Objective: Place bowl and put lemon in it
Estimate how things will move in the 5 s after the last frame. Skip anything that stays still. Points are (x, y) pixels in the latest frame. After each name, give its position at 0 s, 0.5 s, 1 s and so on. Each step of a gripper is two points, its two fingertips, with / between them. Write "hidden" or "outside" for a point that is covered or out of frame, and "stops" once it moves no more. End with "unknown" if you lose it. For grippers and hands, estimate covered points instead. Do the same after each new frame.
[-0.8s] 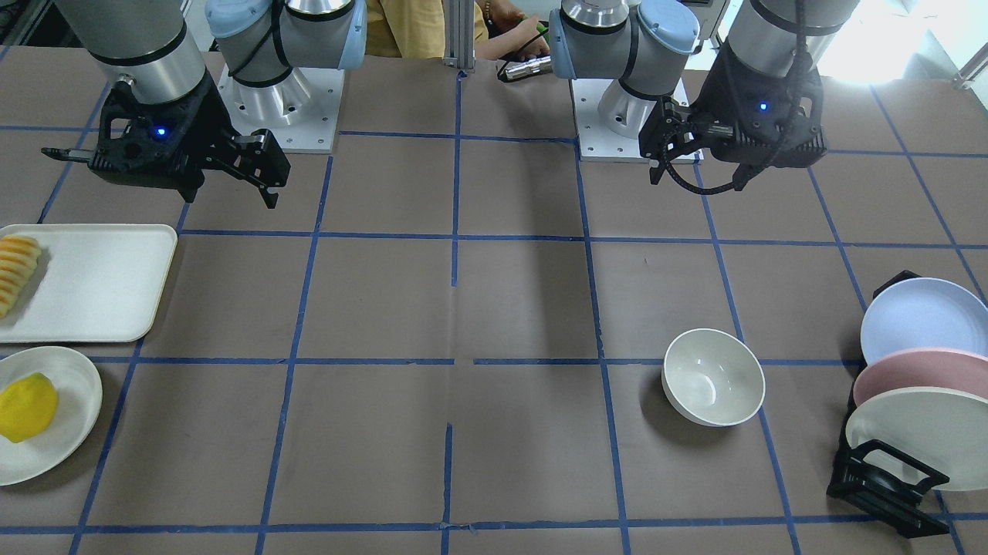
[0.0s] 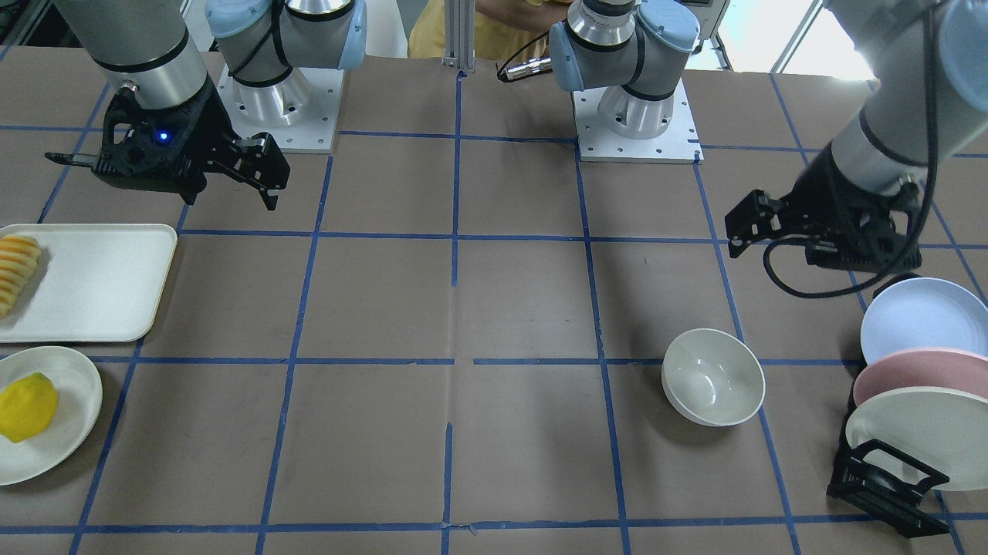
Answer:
white bowl: (713, 378) (713, 378) (713, 378) (713, 378) (679, 372) (597, 360) (515, 347) (478, 342) (466, 341) (454, 341) (452, 341)
yellow lemon: (26, 407) (26, 407) (26, 407) (26, 407) (24, 404) (19, 396) (14, 388) (63, 371) (139, 350) (216, 329) (334, 331)
robot's left gripper: (802, 258)/(732, 252) (807, 339)/(746, 334) (783, 368)/(729, 364) (767, 384)/(726, 382) (749, 385)/(748, 385) (718, 377)/(718, 377) (580, 357)/(580, 357) (498, 334)/(498, 334) (500, 348)/(495, 348) (603, 336)/(545, 338) (708, 245)/(637, 239)
robot's right gripper: (271, 205)/(196, 198) (218, 221)/(145, 210) (108, 293)/(40, 281) (55, 351)/outside (49, 383)/outside (54, 400)/outside (39, 388)/outside (73, 342)/(28, 339) (180, 318)/(138, 314) (315, 321)/(272, 316) (435, 314)/(395, 312)

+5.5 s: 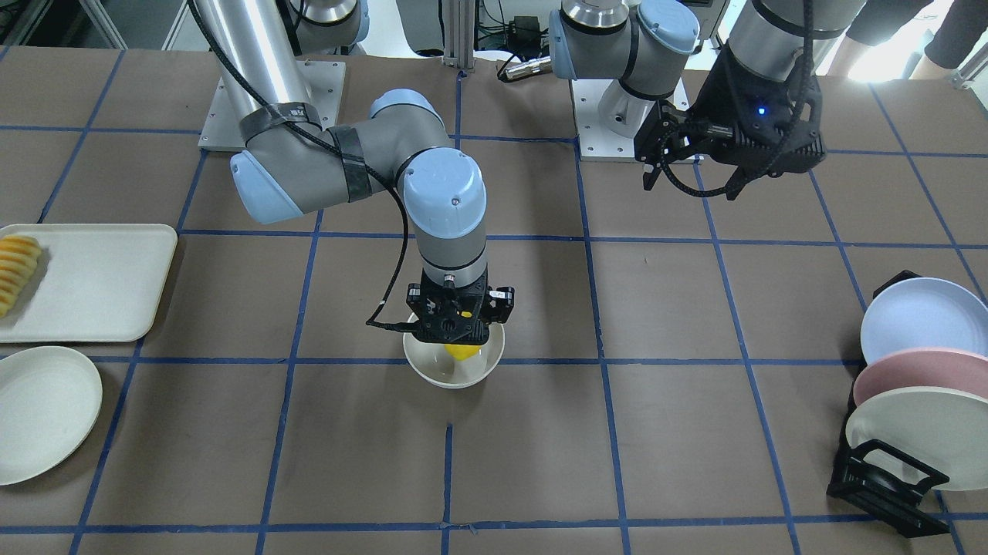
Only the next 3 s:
robot's left gripper: (723, 197)/(648, 188) (720, 195)/(646, 186) (724, 189)/(649, 181) (739, 183)/(662, 178) stops
robot's right gripper: (481, 328)/(444, 326) (473, 338)/(437, 335) (471, 342)/(436, 339) (474, 341)/(419, 335) (417, 316)/(355, 308) (320, 239)/(248, 234) (266, 188)/(188, 185)

